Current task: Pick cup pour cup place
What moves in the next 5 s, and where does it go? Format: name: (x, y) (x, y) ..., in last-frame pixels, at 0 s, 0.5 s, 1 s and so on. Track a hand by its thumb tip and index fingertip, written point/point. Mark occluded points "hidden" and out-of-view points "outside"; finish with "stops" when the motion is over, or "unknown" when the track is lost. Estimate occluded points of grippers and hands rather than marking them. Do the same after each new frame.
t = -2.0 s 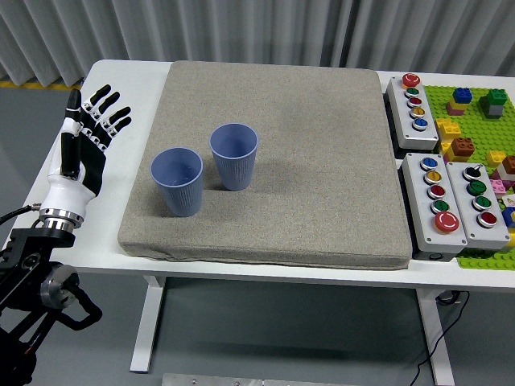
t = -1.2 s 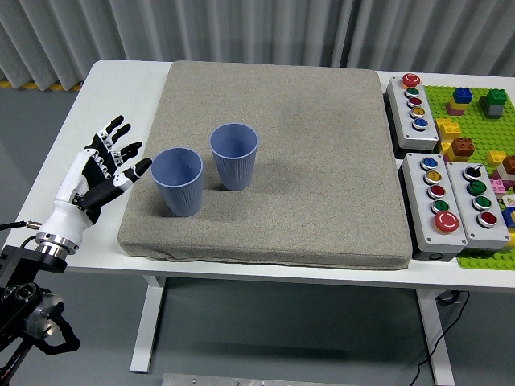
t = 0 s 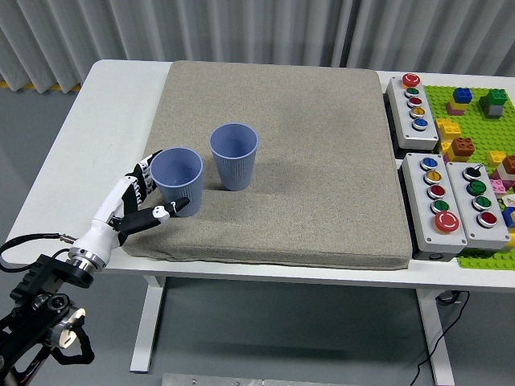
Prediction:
blue plastic cup: (179, 182) (179, 182) (179, 182) (179, 182) (181, 181) (181, 182) (168, 160) (167, 153) (167, 143) (185, 102) (203, 104)
five-fingered robot hand: (188, 200)/(161, 151) (193, 198)/(167, 156) (201, 195)/(173, 157) (205, 191)/(180, 161) (208, 187)/(185, 165) (208, 184)/(185, 165) (197, 162)/(169, 141) (196, 156)/(167, 133) (199, 149)/(171, 125) (214, 126)/(190, 86) (229, 133)/(211, 87)

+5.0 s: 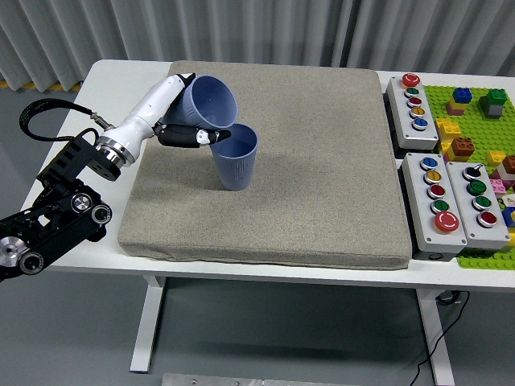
blue plastic cup: (203, 104) (205, 105) (208, 112) (208, 114) (206, 113) (206, 110) (205, 108) (208, 106) (208, 101) (189, 87) (155, 84)
five-fingered robot hand: (229, 133)/(211, 87) (230, 135)/(217, 84) (228, 144)/(222, 89) (226, 146)/(224, 90) (223, 144)/(222, 88) (221, 141)/(222, 86) (218, 140)/(221, 85) (219, 137)/(225, 82) (223, 132)/(223, 76) (212, 115)/(198, 65) (185, 90)/(154, 62)

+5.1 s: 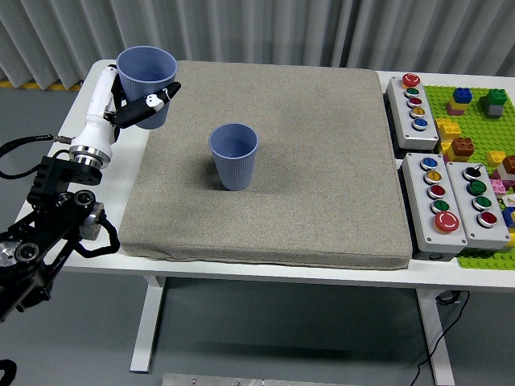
blue plastic cup: (148, 85) (146, 117) (164, 154) (167, 166) (168, 170) (168, 169) (167, 166) (168, 171) (164, 173) (162, 177) (163, 177)
five-fingered robot hand: (179, 84)/(145, 64) (178, 113)/(139, 98) (194, 149)/(161, 133) (195, 160)/(165, 143) (196, 164)/(167, 146) (196, 164)/(167, 145) (194, 161)/(166, 141) (195, 162)/(170, 135) (190, 166)/(164, 140) stops

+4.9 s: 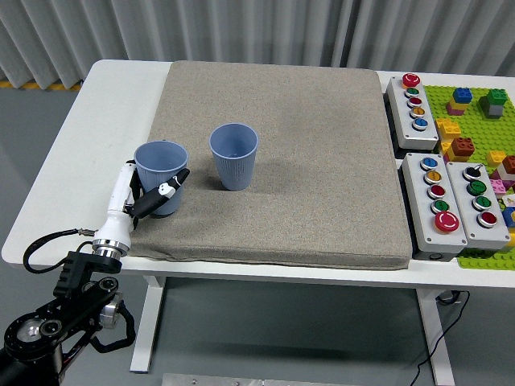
blue plastic cup: (162, 177) (170, 179) (166, 180) (163, 184) (163, 186) (165, 187) stops
five-fingered robot hand: (188, 170)/(163, 141) (196, 170)/(169, 137) (191, 172)/(163, 138) (188, 182)/(160, 145) (187, 183)/(159, 146) (188, 179)/(156, 138) (183, 180)/(152, 138) (178, 176)/(145, 133) (163, 158)/(135, 121) (126, 124)/(109, 102) (89, 104)/(104, 97)

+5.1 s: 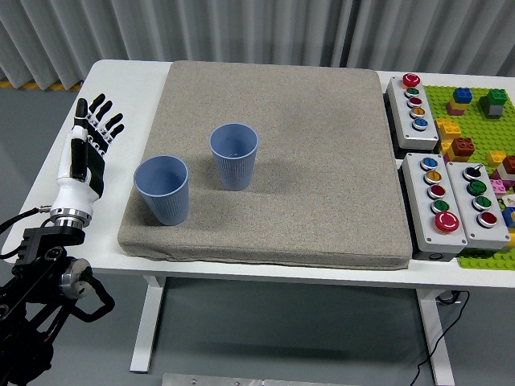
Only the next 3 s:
five-fingered robot hand: (82, 100)/(103, 96) (86, 100)/(104, 95) (79, 98)/(98, 93) (75, 96)/(91, 90) (73, 95)/(90, 89) stops

